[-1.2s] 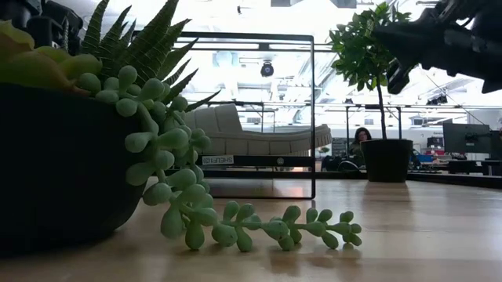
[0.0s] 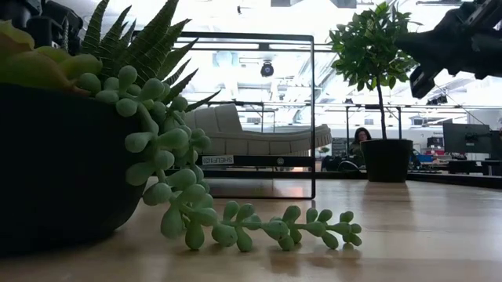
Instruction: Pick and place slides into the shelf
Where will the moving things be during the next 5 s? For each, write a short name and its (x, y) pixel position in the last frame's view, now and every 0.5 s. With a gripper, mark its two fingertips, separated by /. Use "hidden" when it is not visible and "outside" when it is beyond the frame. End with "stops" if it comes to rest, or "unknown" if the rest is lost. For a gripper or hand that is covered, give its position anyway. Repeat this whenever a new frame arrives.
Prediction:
robot's right gripper: (394, 43)/(394, 43) (386, 55)/(386, 55) (383, 64)/(383, 64) (383, 79)/(383, 79) stops

